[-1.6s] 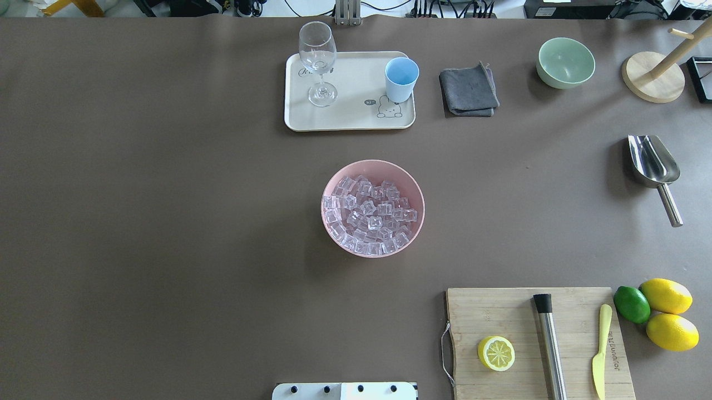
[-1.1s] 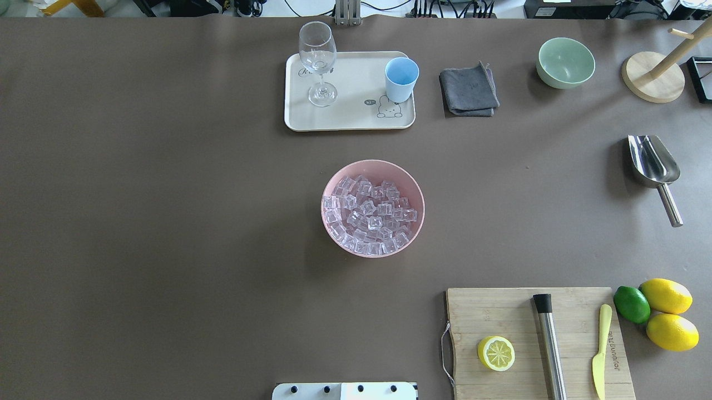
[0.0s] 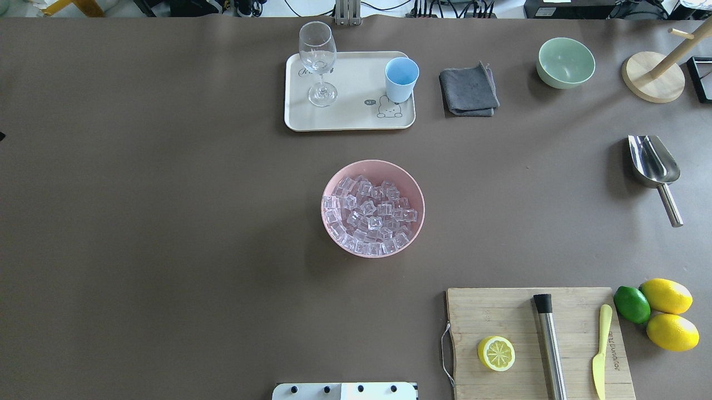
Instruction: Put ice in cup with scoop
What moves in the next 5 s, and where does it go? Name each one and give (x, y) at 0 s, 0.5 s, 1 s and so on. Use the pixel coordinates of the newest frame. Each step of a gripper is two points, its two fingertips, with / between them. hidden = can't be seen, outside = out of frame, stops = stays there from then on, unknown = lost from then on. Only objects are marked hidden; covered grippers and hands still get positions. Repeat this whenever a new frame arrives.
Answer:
metal scoop: (656, 170) (656, 170) (656, 170) (656, 170) (656, 170) (656, 171) (644, 154) (629, 138) (586, 139) (521, 155) (485, 190)
robot's left gripper: outside (86, 138)/(99, 171) (174, 170)/(175, 208) (233, 183)/(230, 221) (262, 194)/(258, 233) (290, 204)/(287, 242) (302, 196)/(302, 235) (311, 194)/(312, 231) (311, 194)/(312, 231) (311, 196)/(312, 234) (314, 201)/(314, 239)
robot's right gripper: outside outside (676, 187)/outside (653, 202)/(694, 206) (650, 211)/(684, 213) (654, 214)/(663, 215) (651, 205)/(660, 204) (646, 187)/(656, 184) (626, 184)/(633, 178) (576, 184)/(581, 174) (548, 207)/(550, 195)

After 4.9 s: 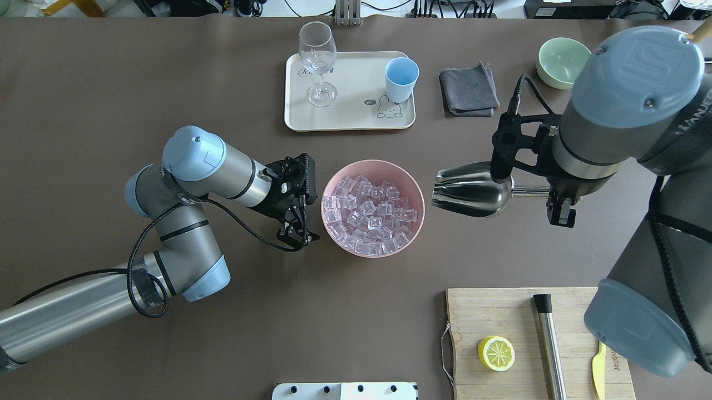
metal scoop: (487, 190) (469, 192) (454, 193) hidden hidden hidden hidden hidden (405, 208) (400, 206) (399, 202)
clear ice cube: (347, 184) (347, 184) (347, 184) (346, 184) (346, 184) (345, 183) (345, 180) (346, 178) (346, 175) (348, 169) (349, 161)
clear ice cube: (330, 202) (330, 202) (330, 202) (330, 201) (330, 201) (330, 199) (330, 196) (329, 193) (328, 189) (328, 182) (328, 178)
robot's right gripper: (551, 205)/(553, 193) (522, 202)/(523, 190) (495, 191)/(495, 179) (478, 199)/(478, 187) (473, 198)/(472, 187) (462, 196)/(461, 185) (455, 201)/(455, 190) (461, 210)/(461, 200) (454, 214)/(454, 204) stops

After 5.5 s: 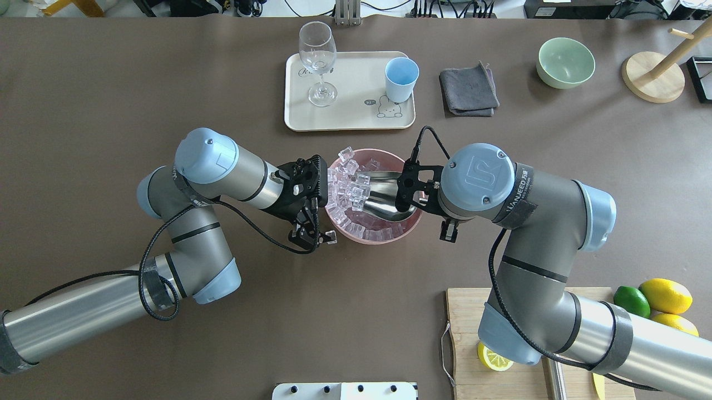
metal scoop: (396, 198) (403, 194) (415, 185) (422, 174) (436, 147) (459, 112) (462, 80) (452, 68) (448, 66) stops
clear ice cube: (346, 154) (334, 154) (321, 154) stops
clear ice cube: (327, 176) hidden hidden hidden hidden hidden (304, 178) stops
robot's left gripper: (325, 202)/(326, 240) (324, 202)/(324, 241) (323, 203)/(323, 241) (323, 203)/(323, 241) (322, 202)/(322, 241) (314, 196)/(314, 234) (287, 196)/(286, 235) (274, 188)/(273, 228) (262, 187)/(271, 224) (179, 156)/(205, 179) (43, 117)/(78, 127)
robot's right gripper: (447, 217)/(449, 207) (451, 218)/(453, 208) (461, 213)/(463, 204) (464, 212)/(468, 203) (476, 194)/(481, 187) (493, 161)/(499, 155) (489, 130)/(497, 125) (478, 108)/(485, 104) (481, 100)/(489, 95) (484, 99)/(492, 93) (486, 93)/(493, 88)

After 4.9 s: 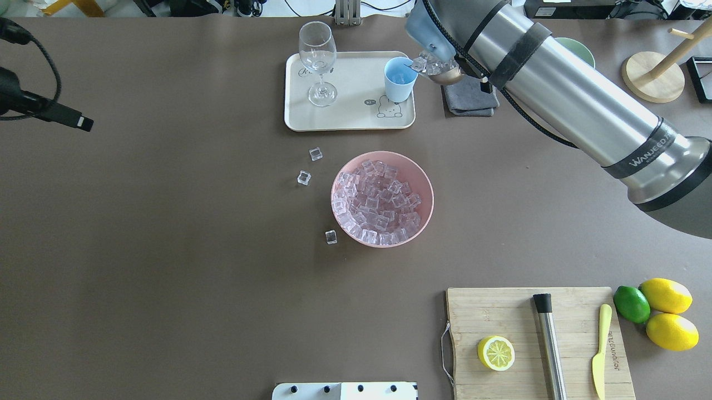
metal scoop: (446, 70) (446, 72) (448, 75) (455, 79) (532, 96) (611, 121) (643, 141) (627, 160) (614, 169) (612, 172) (610, 174)
robot's left gripper: (56, 118)/(91, 129) outside outside outside outside outside outside outside outside outside outside
robot's right gripper: (486, 94)/(493, 88) (485, 92)/(492, 86) (489, 91)/(496, 85) (499, 99)/(506, 92) (576, 138)/(584, 132) (639, 175)/(649, 172) (650, 194)/(660, 194) (629, 212)/(639, 212) (616, 218)/(626, 218) (615, 221)/(624, 221) (609, 222)/(631, 221)

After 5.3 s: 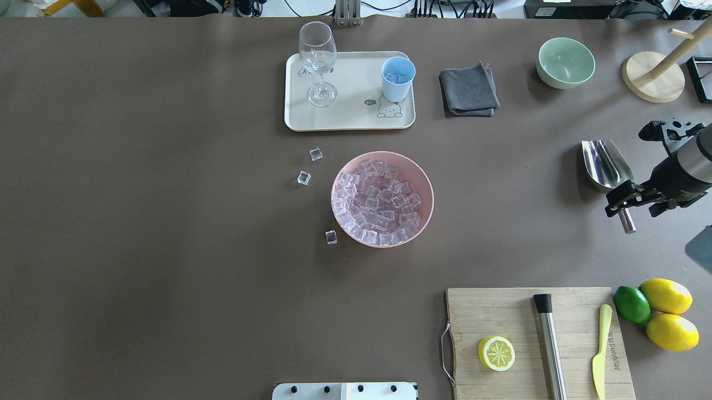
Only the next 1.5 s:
robot's right gripper: (606, 215)/(646, 214) (653, 198)/(696, 197) outside outside

